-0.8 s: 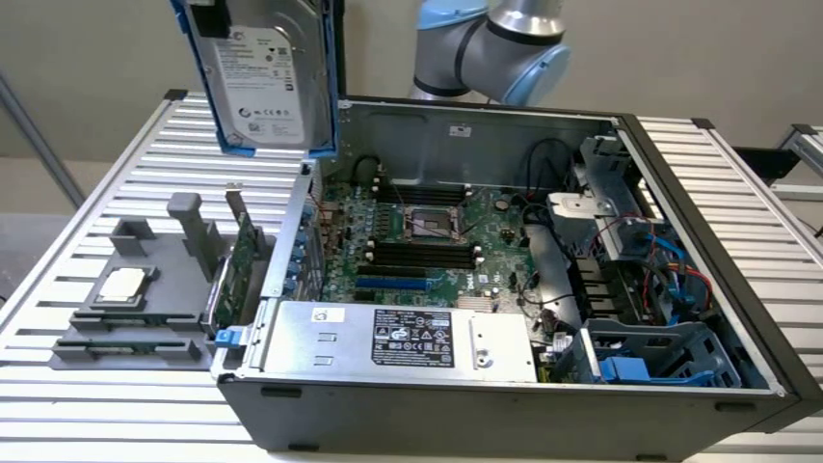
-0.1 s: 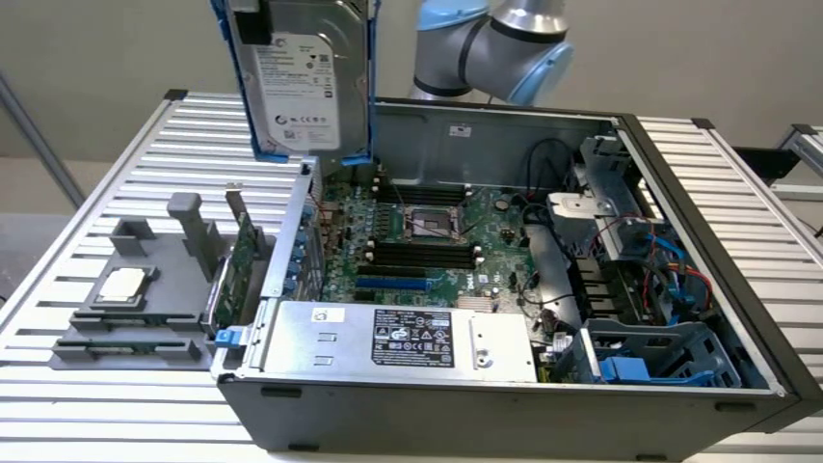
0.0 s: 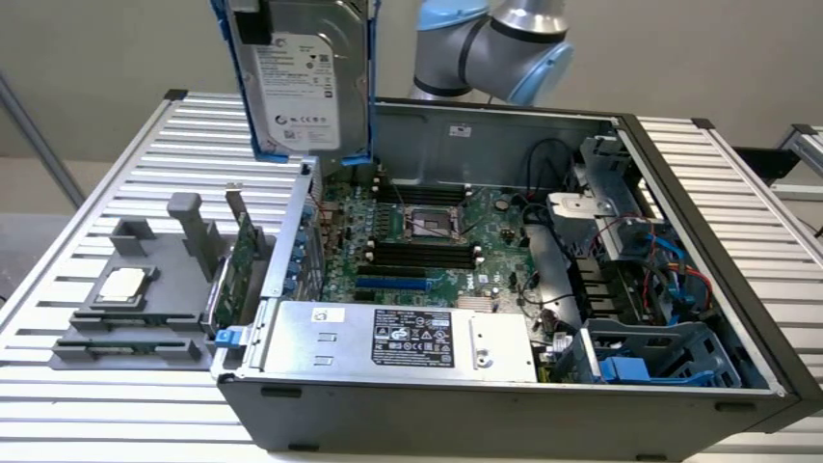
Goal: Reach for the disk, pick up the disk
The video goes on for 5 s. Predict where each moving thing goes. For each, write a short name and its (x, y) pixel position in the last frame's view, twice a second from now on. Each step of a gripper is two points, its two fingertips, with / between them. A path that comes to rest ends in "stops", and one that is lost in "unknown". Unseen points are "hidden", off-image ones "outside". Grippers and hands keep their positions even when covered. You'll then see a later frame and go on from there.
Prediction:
hard disk in blue caddy: (304, 75) (336, 82) (366, 88) (395, 94) (424, 101) (453, 107) (482, 114) (511, 121) (539, 129) (568, 137) (598, 146)
gripper: (266, 26)/(261, 41) (294, 31)/(290, 46) (323, 36)/(320, 51) (353, 41)/(352, 56) (384, 46)/(384, 62) (414, 52)/(416, 69) (445, 59)/(448, 76) (474, 66)/(479, 85) (504, 75)/(511, 94) (535, 83)/(544, 104) (567, 92)/(578, 114)

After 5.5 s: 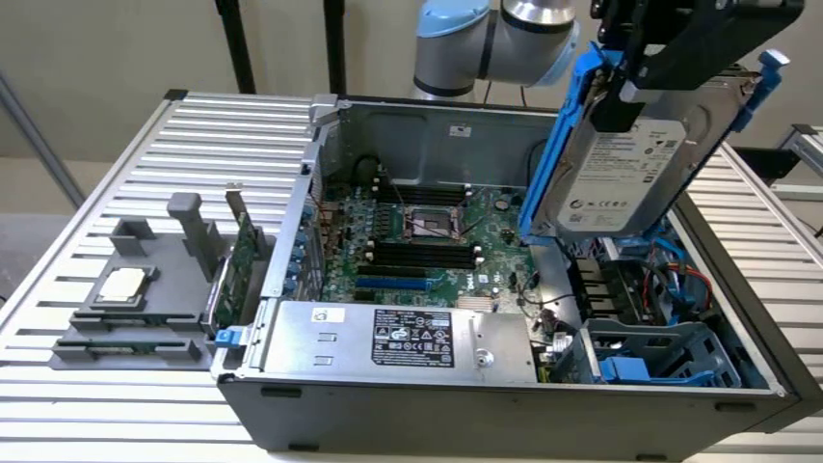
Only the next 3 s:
hard disk in blue caddy: (628, 156) (656, 166) (684, 176) (714, 186) (740, 200) (762, 213) (779, 224)
gripper: (601, 102)/(614, 125) (635, 112)/(650, 136) (669, 123)/(687, 148) (699, 136)/(719, 163) (727, 151)/(750, 180) (755, 166)/(781, 197) (776, 175)/(804, 207)

